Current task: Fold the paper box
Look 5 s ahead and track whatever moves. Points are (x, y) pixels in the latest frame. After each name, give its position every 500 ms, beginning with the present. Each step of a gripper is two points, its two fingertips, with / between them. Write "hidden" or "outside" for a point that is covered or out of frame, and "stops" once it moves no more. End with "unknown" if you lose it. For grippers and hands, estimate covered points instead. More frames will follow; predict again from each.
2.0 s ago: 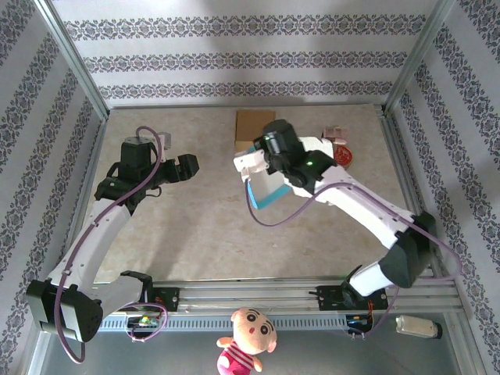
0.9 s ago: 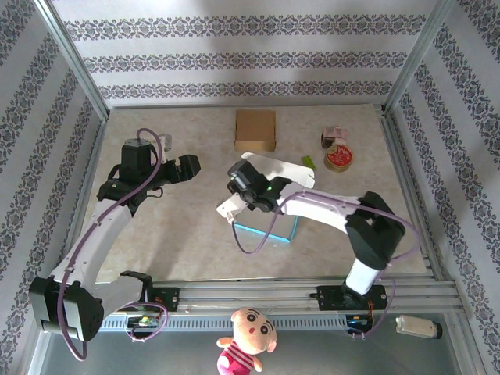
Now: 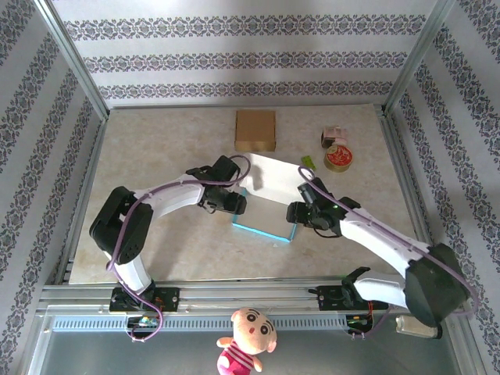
blue and white paper box: (273, 197) (271, 195) (260, 191) (248, 185) (244, 183) (244, 183) (243, 183) (240, 178) (235, 168) (235, 152) (247, 174)
robot's left gripper: (228, 206)/(241, 209) (237, 209)/(237, 209) (218, 206)/(227, 207) (205, 181)/(221, 182) (197, 164)/(214, 166) (203, 160)/(216, 163) (206, 163)/(213, 165) (206, 165)/(210, 166) (208, 165)/(208, 165) (205, 161)/(211, 160) (204, 142)/(212, 146)
robot's right gripper: (292, 214)/(310, 218) (293, 216)/(296, 217) (273, 194)/(278, 195) (270, 176)/(285, 176) (271, 154)/(286, 151) (270, 157)/(279, 155) (272, 157)/(277, 156) (273, 157)/(277, 156) (271, 156)/(271, 156) (263, 146)/(263, 146) (279, 157)/(279, 157)

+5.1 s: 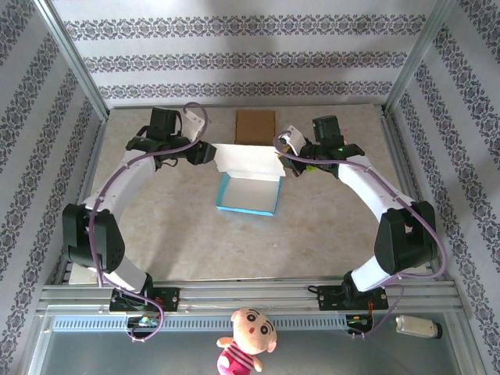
blue and white paper box: (249, 178) (248, 176) (248, 178) (247, 179) (247, 178) (247, 171) (248, 166) (250, 165) (251, 172) (253, 187) (255, 194)
robot's left gripper: (207, 146)/(216, 151) (211, 149)/(221, 157) (206, 148)/(218, 158) (212, 154)/(218, 158) (215, 152)/(218, 155) (213, 152)/(213, 152) (218, 150)/(218, 150) (220, 158)/(220, 158) (221, 165)/(223, 165) (221, 172)/(232, 170) (217, 175)/(234, 174)
robot's right gripper: (279, 157)/(279, 157) (278, 158)/(278, 158) (278, 159)/(278, 159) (278, 159)/(278, 159) (277, 159)/(277, 159) (272, 152)/(272, 152) (274, 134)/(274, 134) (275, 151)/(275, 151) (277, 159)/(277, 159) (274, 168)/(288, 168) (277, 173)/(297, 170)

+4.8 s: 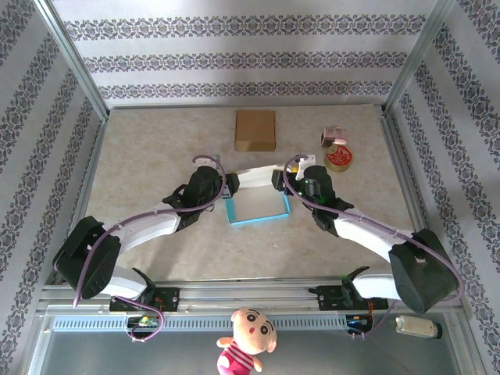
blue and white paper box: (255, 195) (255, 194) (255, 194) (261, 188) (258, 184) (251, 183) (247, 182) (244, 181) (241, 179) (239, 181) (236, 181)
robot's left gripper: (223, 178)/(235, 177) (202, 174)/(220, 172) (215, 212)/(230, 208) (229, 204)/(234, 202) (229, 199)/(229, 199) (219, 200)/(223, 200) (213, 194)/(222, 194) (215, 198)/(217, 198) (213, 193)/(213, 193) (207, 193)/(212, 194) (204, 193)/(210, 194)
robot's right gripper: (276, 171)/(291, 170) (286, 171)/(308, 167) (290, 179)/(308, 185) stops

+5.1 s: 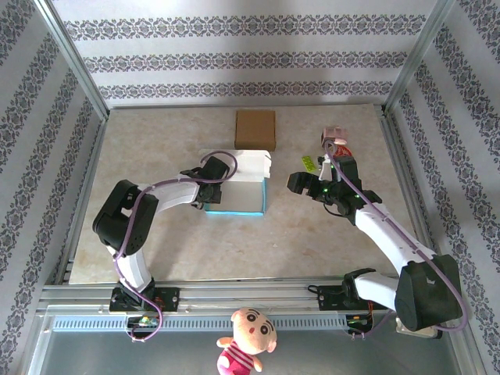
robot's left gripper: (205, 194)/(210, 195) (207, 193)/(207, 193) (206, 191)/(206, 191) (208, 189)/(208, 189) (210, 189)/(210, 189) (210, 188)/(215, 189) (211, 178)/(222, 180) (200, 182)/(212, 182) (182, 169)/(199, 171) (191, 159)/(211, 164) (198, 163)/(211, 166)
robot's right gripper: (289, 181)/(308, 188) (288, 182)/(307, 189) (269, 202)/(288, 206) (259, 199)/(272, 202) (258, 190)/(266, 193) (263, 189)/(267, 190) (268, 189)/(272, 190) (264, 189)/(274, 188) (272, 169)/(293, 164) (263, 159)/(279, 156) (261, 164)/(271, 161)

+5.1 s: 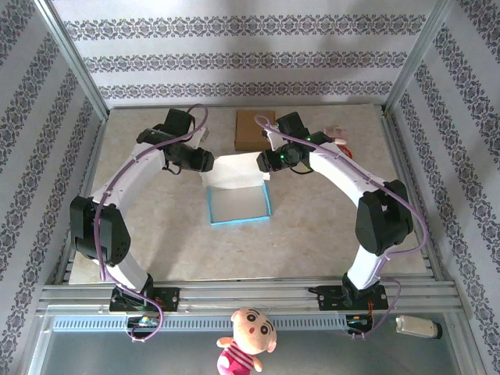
blue and white paper box: (237, 187) (237, 188) (237, 189) (237, 191) (235, 198) (234, 204) (235, 205) (235, 206) (232, 209) stops
robot's left gripper: (198, 163)/(210, 165) (196, 164)/(207, 166) (203, 169)/(204, 169) (203, 177)/(204, 177) (203, 185)/(204, 185) (204, 195)/(205, 194) (204, 197)/(205, 197) (204, 198)/(204, 198) (201, 203)/(201, 202) (200, 210)/(204, 209) (202, 212)/(208, 211)
robot's right gripper: (261, 165)/(271, 162) (264, 165)/(270, 163) (264, 165)/(266, 165) (264, 170)/(265, 170) (263, 180)/(264, 180) (262, 189)/(263, 189) (261, 190)/(262, 190) (259, 188)/(259, 188) (256, 196)/(257, 196) (258, 211)/(264, 212) (260, 209)/(275, 210)

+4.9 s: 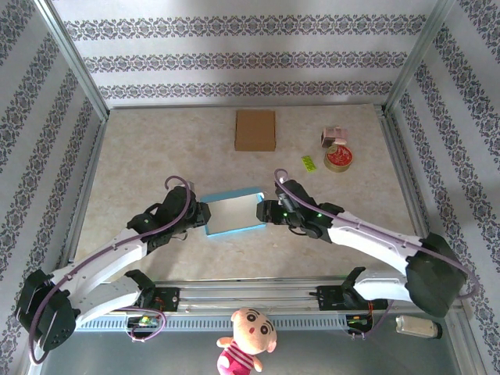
robot's left gripper: (202, 212)/(207, 211) (198, 211)/(211, 208) (198, 199)/(210, 196) (190, 194)/(200, 188) (192, 202)/(202, 197) (199, 212)/(202, 210) (196, 206)/(203, 202) (196, 220)/(206, 215) (199, 215)/(210, 209) (208, 212)/(212, 209) (212, 208)/(217, 205)
robot's right gripper: (259, 210)/(273, 211) (266, 201)/(285, 201) (268, 173)/(284, 175) (255, 180)/(266, 181) (255, 187)/(262, 188) (256, 202)/(261, 202) (257, 199)/(269, 199) (260, 212)/(273, 212) (259, 209)/(272, 209) (261, 208)/(267, 209) (260, 204)/(263, 205)

